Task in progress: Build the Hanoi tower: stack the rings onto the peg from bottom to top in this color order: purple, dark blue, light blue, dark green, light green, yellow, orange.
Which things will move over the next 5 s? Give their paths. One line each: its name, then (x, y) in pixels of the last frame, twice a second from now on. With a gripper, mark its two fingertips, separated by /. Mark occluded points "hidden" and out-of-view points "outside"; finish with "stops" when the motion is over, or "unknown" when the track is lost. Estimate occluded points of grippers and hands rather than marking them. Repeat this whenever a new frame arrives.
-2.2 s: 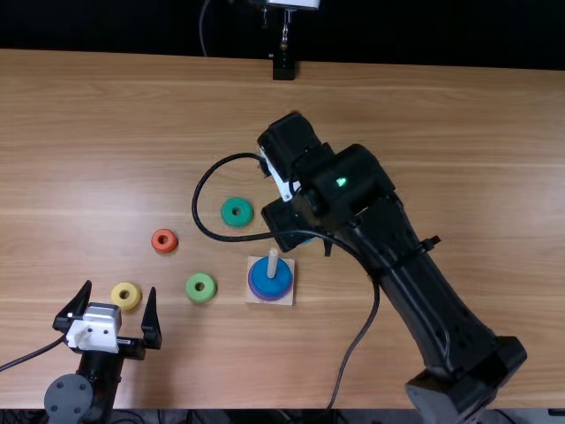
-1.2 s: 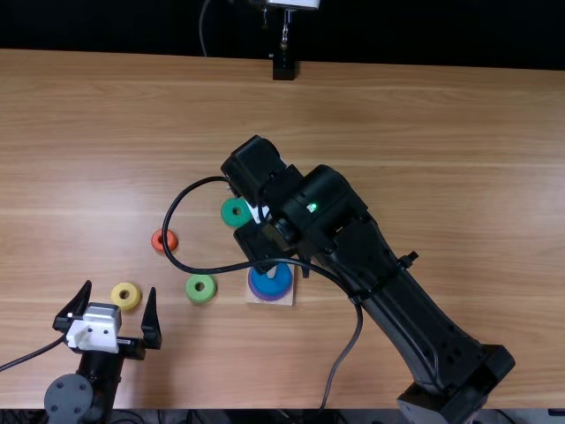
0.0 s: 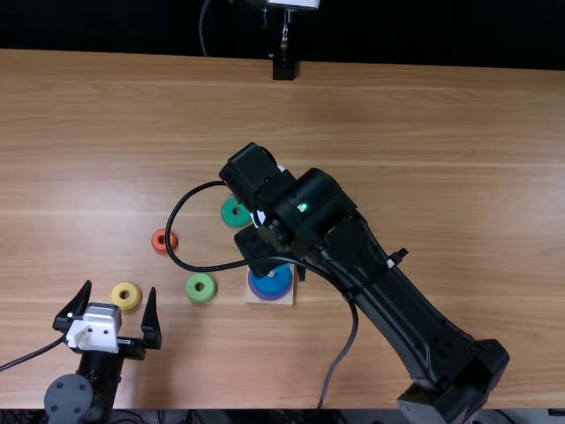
light blue ring: (278, 254) (278, 265) (277, 276) stops
robot's right gripper: (252, 255)/(288, 234) (257, 264)/(293, 244) (245, 260)/(291, 233) (273, 124)/(334, 110) (408, 137)/(477, 137) (434, 241)/(499, 243) (443, 284)/(508, 283) (428, 280)/(489, 280) (408, 285)/(467, 285) stops

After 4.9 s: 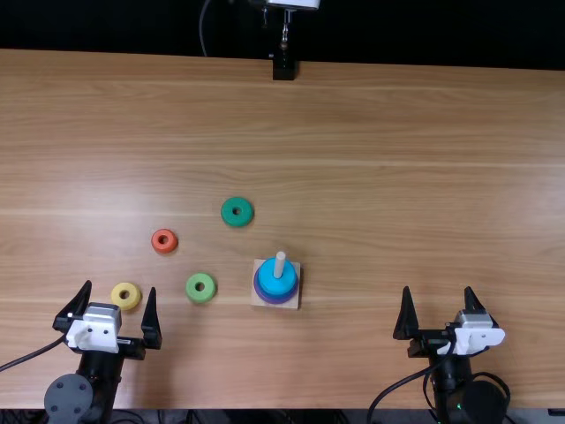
robot's left gripper: (94, 281)/(155, 288) (94, 281)/(155, 288) (89, 254)/(154, 263) (125, 217)/(188, 236) (113, 210)/(174, 236) (112, 209)/(173, 235) (143, 163)/(200, 189) (200, 152)/(249, 176) (213, 177)/(259, 197) (212, 194)/(257, 214) (218, 195)/(262, 215)

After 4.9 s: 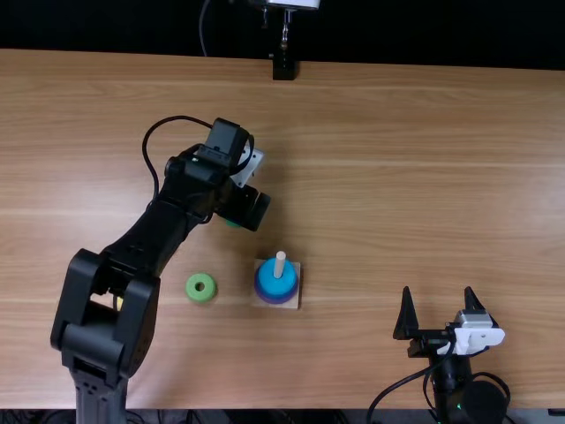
robot's left gripper: (215, 194)/(259, 214) (219, 198)/(262, 217) (218, 202)/(261, 221) (227, 207)/(255, 220) (222, 201)/(251, 215) (210, 207)/(242, 223) (226, 219)/(259, 237) (247, 229)/(281, 248) (258, 233)/(293, 251) (264, 238)/(298, 257) (264, 239)/(299, 257)

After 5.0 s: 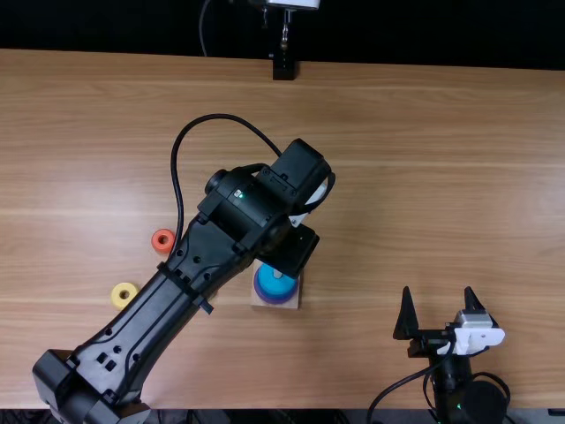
robot's left gripper: (264, 239)/(299, 257) (264, 239)/(299, 258) (263, 246)/(297, 265) (265, 247)/(300, 266) (266, 246)/(301, 265) (266, 245)/(300, 264) (261, 242)/(297, 260) (253, 240)/(301, 264) (227, 220)/(281, 240) (178, 202)/(236, 212) (172, 253)/(223, 271)

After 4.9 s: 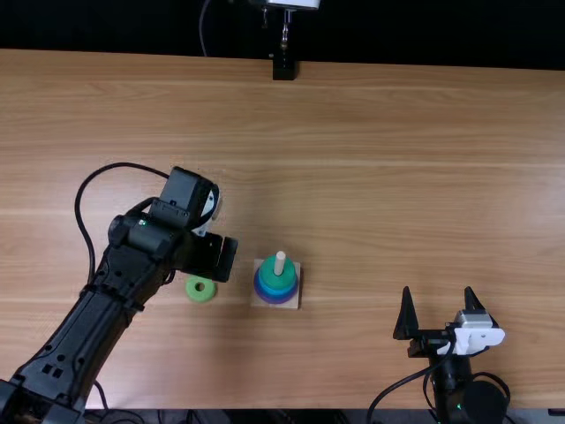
light green ring: (200, 287) (200, 287) (200, 287) hidden hidden hidden (190, 267) hidden hidden hidden hidden
robot's left gripper: (174, 246)/(227, 259) (172, 263)/(220, 283) (173, 267)/(220, 288) (173, 276)/(218, 297) (176, 278)/(214, 295) (179, 278)/(206, 290) (176, 260)/(207, 274) (213, 236)/(245, 253) (243, 234)/(275, 250) (257, 239)/(289, 255) (263, 241)/(295, 257)

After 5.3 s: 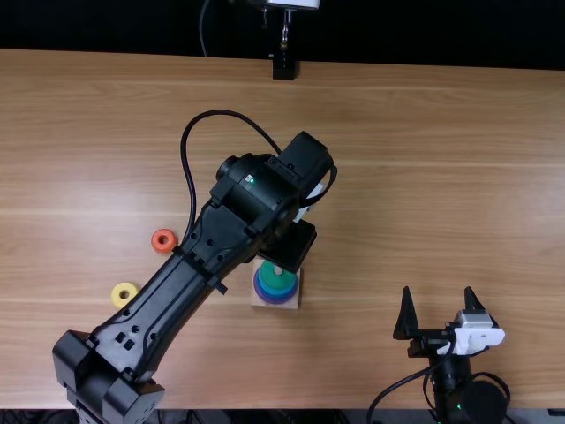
robot's left gripper: (263, 241)/(295, 257) (267, 247)/(298, 263) (267, 247)/(298, 264) (264, 250)/(296, 267) (262, 211)/(310, 230) (169, 148)/(228, 155) (100, 219)/(157, 227) (105, 281)/(158, 289) (106, 285)/(158, 292) (100, 293)/(152, 298) (100, 295)/(152, 300)

